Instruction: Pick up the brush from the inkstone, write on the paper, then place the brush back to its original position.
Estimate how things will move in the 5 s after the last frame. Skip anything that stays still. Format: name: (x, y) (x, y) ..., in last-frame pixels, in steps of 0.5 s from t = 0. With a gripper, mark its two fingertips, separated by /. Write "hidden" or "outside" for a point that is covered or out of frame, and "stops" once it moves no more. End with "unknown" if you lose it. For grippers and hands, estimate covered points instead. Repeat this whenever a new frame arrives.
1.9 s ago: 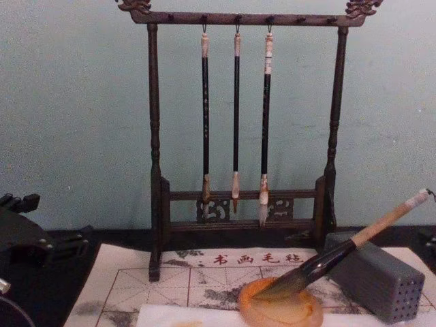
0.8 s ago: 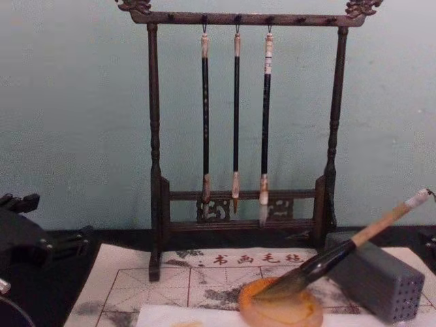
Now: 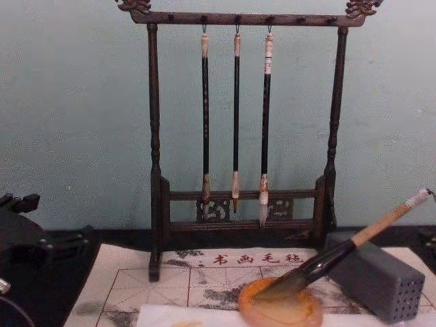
robot's right gripper: (423, 232)/outside (423, 232)/outside (422, 232)/outside (424, 235)/outside (407, 217)/outside (400, 200)/(435, 237) (381, 198)/(415, 237) (366, 196)/(399, 235) (361, 195)/(394, 233) stops

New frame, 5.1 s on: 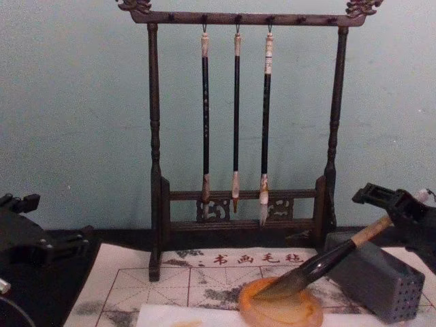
large calligraphy brush with wooden handle: (339, 251) (339, 251) (341, 247) (343, 242) (346, 229) (348, 201) (347, 185) (341, 183) (337, 182) (341, 185) (351, 197)
robot's right gripper: (361, 195)/(393, 232) (368, 204)/(385, 224) (374, 210)/(381, 218) (375, 210)/(381, 218) (377, 187)/(384, 194) (376, 152)/(383, 158) (365, 132)/(373, 135) (352, 129)/(360, 129) (340, 131)/(349, 130) (344, 127)/(352, 126) (354, 135)/(361, 132)

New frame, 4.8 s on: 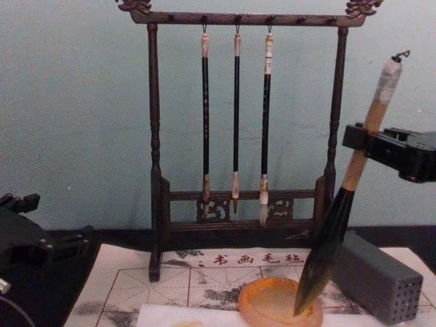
large calligraphy brush with wooden handle: (348, 191) (356, 206) (360, 216) (363, 224) (363, 226) (360, 235) (357, 266) (347, 289) (332, 301) (324, 313) (325, 317)
robot's right gripper: (350, 130)/(358, 128) (359, 143)/(366, 139) (364, 153)/(370, 149) (364, 157)/(369, 152) (364, 157)/(369, 152) (362, 158)/(366, 152) (351, 202)/(354, 190) (340, 229)/(343, 214) (320, 238)/(325, 222) (312, 251)/(317, 236) (311, 255)/(315, 239)

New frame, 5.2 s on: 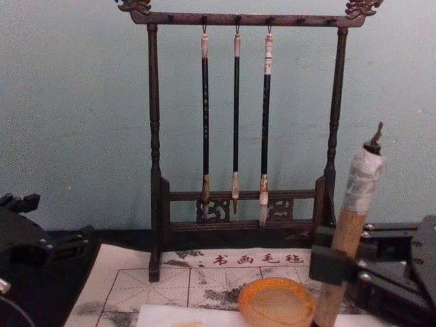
large calligraphy brush with wooden handle: (326, 318) (335, 323) (339, 326) (336, 326) (334, 326) (354, 326) (371, 321) (378, 289) (388, 221) (389, 190) (376, 193)
robot's right gripper: (314, 254)/(318, 238) (323, 258)/(328, 242) (325, 272)/(329, 254) (319, 282)/(323, 262) (319, 283)/(322, 264) (339, 283)/(342, 264) (359, 277)/(361, 259) (373, 233)/(375, 215) (399, 127)/(401, 121) (405, 104)/(409, 105) (392, 119)/(397, 124)

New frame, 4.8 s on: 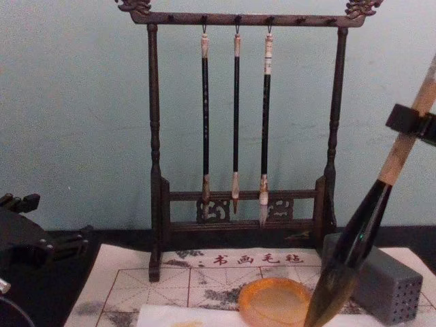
large calligraphy brush with wooden handle: (382, 188) (366, 201) (347, 201) (345, 198) (344, 198) (348, 196) (346, 200) (339, 216) (338, 229) (338, 234) (337, 238)
robot's right gripper: (397, 112)/(401, 114) (383, 132)/(389, 138) (371, 139)/(377, 146) (370, 136)/(376, 143) (371, 136)/(377, 143) (376, 137)/(382, 145) (376, 145)/(382, 153) (368, 166)/(375, 173) (367, 180)/(373, 187) (367, 189)/(373, 197) (366, 191)/(373, 199)

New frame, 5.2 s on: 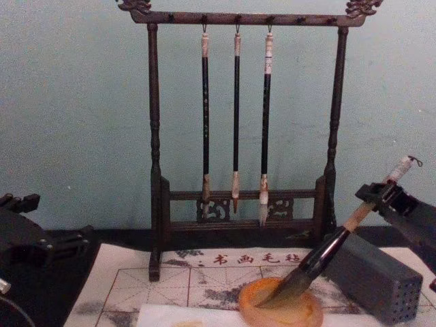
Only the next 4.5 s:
large calligraphy brush with wooden handle: (337, 239) (338, 244) (341, 248) (343, 252) stops
robot's right gripper: (366, 191)/(373, 199) (358, 183)/(377, 204) (353, 175)/(385, 212) (357, 180)/(389, 216) (368, 191)/(402, 226) (386, 197)/(423, 230) (375, 218)/(422, 222) (369, 268)/(417, 245) (367, 281)/(415, 252) (367, 281)/(415, 252)

